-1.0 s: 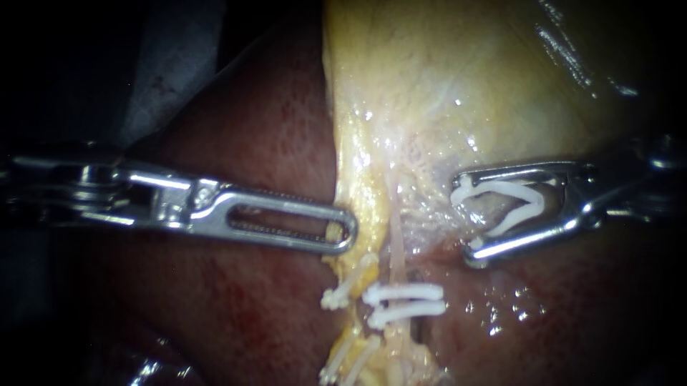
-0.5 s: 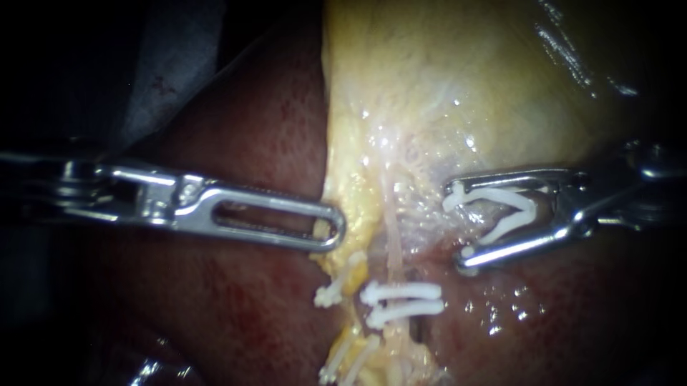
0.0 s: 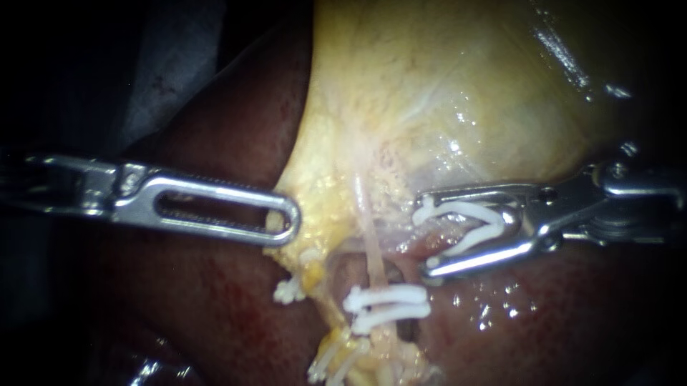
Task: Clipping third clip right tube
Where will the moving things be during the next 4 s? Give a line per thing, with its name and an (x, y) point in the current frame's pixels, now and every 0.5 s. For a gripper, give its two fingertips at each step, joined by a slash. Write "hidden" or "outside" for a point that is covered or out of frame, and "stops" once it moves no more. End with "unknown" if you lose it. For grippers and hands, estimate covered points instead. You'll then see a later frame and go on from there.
white surgical clip: (458, 231) (435, 244) (414, 252) (386, 261) (368, 257) (360, 250) (357, 247) stops
thin pink tube with clips: (375, 267) (374, 269) (368, 270) (353, 272) (343, 271) (339, 268) (335, 266) stops
right gripper: (416, 200)/(424, 276) (394, 216)/(402, 285) (373, 225)/(382, 288) (349, 234)/(352, 296) (331, 232)/(332, 293) (325, 226)/(324, 281) (322, 227)/(322, 276) (321, 231)/(321, 269) (321, 236)/(321, 262)

